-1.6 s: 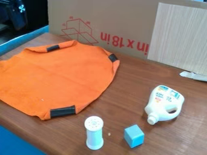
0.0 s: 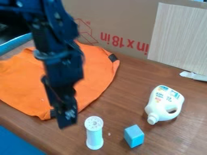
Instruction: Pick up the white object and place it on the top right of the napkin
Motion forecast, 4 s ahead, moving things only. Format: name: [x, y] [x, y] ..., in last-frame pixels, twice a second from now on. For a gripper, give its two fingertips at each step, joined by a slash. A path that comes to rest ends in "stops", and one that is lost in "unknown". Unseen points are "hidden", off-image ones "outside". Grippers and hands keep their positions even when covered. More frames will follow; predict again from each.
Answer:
white cylindrical spool: [94, 133] [94, 131] [95, 128] [84, 104] [64, 68] [60, 51] [78, 53] [85, 55] [86, 58]
black robot gripper: [67, 126]/[56, 109] [83, 139]/[72, 121] [92, 142]/[81, 126] [83, 117]/[72, 106] [65, 76]/[52, 72] [62, 59]/[49, 57] [81, 60]/[68, 58] [90, 59]/[75, 57] [94, 59]/[75, 56]

